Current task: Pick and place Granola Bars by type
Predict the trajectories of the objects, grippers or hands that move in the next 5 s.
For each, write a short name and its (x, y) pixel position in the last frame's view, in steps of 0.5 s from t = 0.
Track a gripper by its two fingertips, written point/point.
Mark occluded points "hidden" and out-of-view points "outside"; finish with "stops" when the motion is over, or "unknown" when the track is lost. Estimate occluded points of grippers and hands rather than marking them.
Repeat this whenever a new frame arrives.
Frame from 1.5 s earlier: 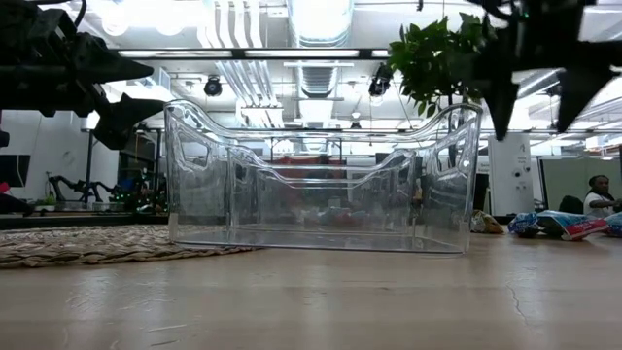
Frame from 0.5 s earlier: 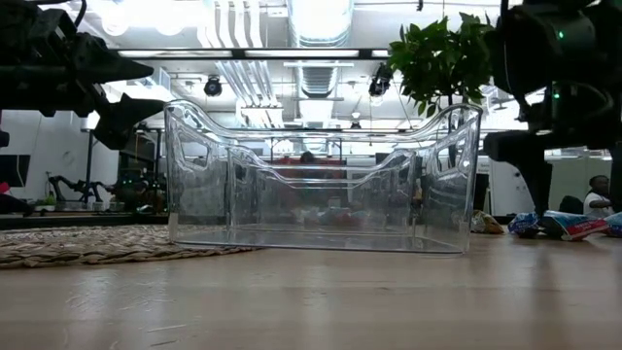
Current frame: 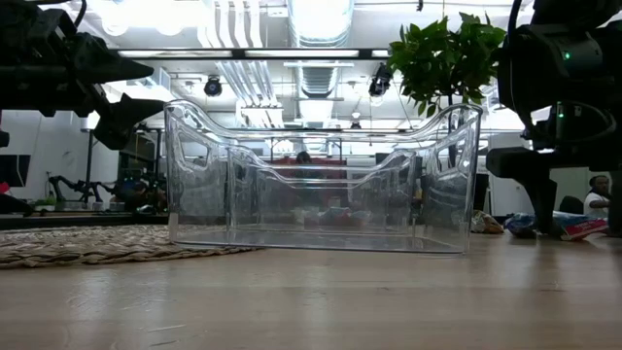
teal and red granola bar: (573, 226) (565, 211) (558, 196) (499, 117) (434, 69) (378, 90) (322, 111) (290, 142) (294, 190) (303, 199) (306, 206)
right gripper: (546, 233)/(614, 234) (553, 220)/(597, 219) (559, 207)/(581, 204) (505, 125)/(521, 121) (440, 74)/(454, 68) (381, 92)/(392, 89) (321, 110)/(330, 109) (287, 141)/(296, 141) (292, 189)/(302, 189) (297, 195)/(307, 195) (298, 201)/(307, 201)

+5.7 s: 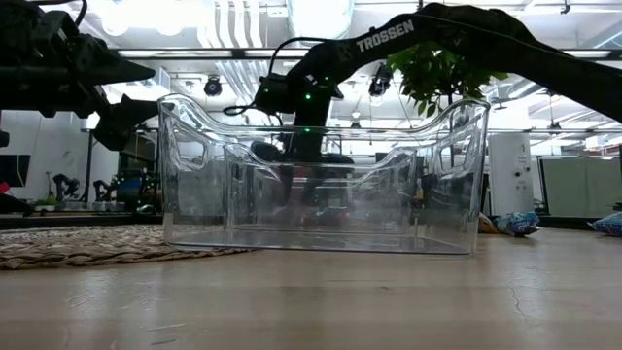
right gripper: (286, 204)/(304, 204) (289, 160)/(307, 163) (291, 94)/(309, 99) (308, 74)/(325, 80) (402, 70)/(416, 73) (554, 110)/(581, 107) outside outside outside outside outside

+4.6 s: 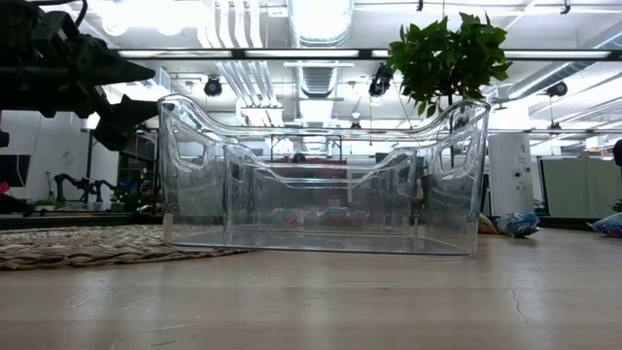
teal and red granola bar: hidden hidden (552, 19) (386, 69) (316, 112) (327, 151) (346, 181) (357, 200) (359, 210) stops
right gripper: outside outside (564, 24)/(583, 15) (385, 76)/(398, 72) (312, 117)/(322, 115) (324, 152)/(333, 151) (342, 179)/(351, 178) (352, 196)/(363, 196) (353, 198)/(375, 196) (354, 168)/(373, 164) (358, 138)/(370, 132)

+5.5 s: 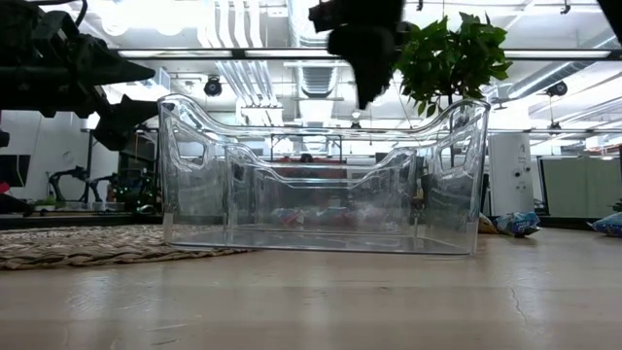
blue granola bar: (612, 225) (612, 225) (612, 225) (612, 225) (612, 225) (612, 225) (613, 225) (612, 220) (580, 180) (458, 115) (359, 73)
right gripper: (362, 110)/(369, 102) (465, 103)/(473, 100) (535, 124)/(562, 118) (564, 155)/(582, 150) (593, 185)/(602, 183) (620, 216)/(620, 216) (620, 234)/(620, 234) (620, 227)/(620, 227) (596, 184)/(597, 184) (464, 108)/(469, 110) (357, 56)/(366, 60)

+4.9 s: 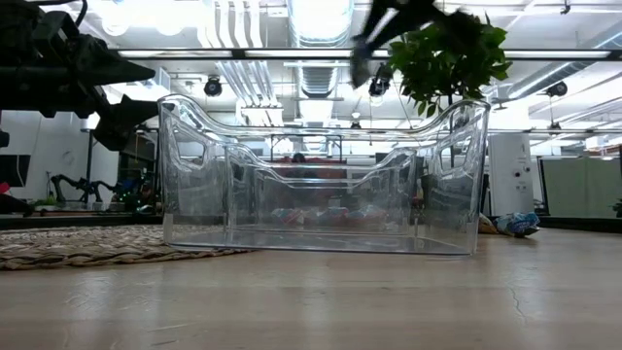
blue granola bar: (361, 64) (352, 107) (351, 140) (362, 159) (375, 171) (379, 196) (375, 218) stops
right gripper: (359, 47)/(367, 51) (350, 93)/(359, 96) (350, 128)/(359, 130) (361, 146)/(371, 147) (373, 159)/(384, 160) (375, 180)/(387, 180) (375, 166)/(392, 168) (408, 124)/(431, 124) (464, 148)/(492, 145) (487, 184)/(515, 185) (486, 217)/(513, 218)

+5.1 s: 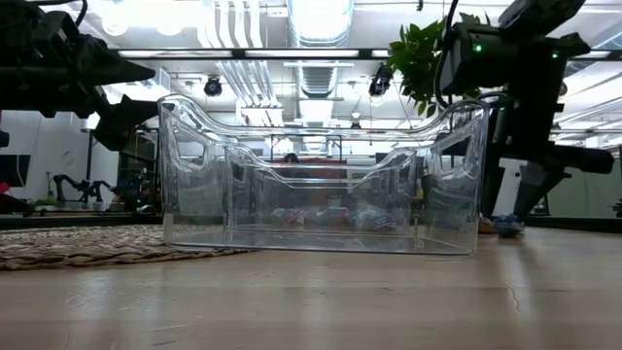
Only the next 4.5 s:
blue granola bar: (508, 226) (518, 226) (525, 204) (484, 127) (423, 82) (349, 100) (325, 139) (345, 176) (346, 197) (343, 216)
right gripper: (486, 224)/(513, 225) (512, 231)/(531, 230) (529, 207)/(544, 205) (490, 129)/(504, 129) (431, 82)/(444, 83) (353, 97)/(365, 98) (327, 136)/(336, 137) (349, 176)/(359, 176) (349, 195)/(358, 195) (345, 206)/(356, 206)

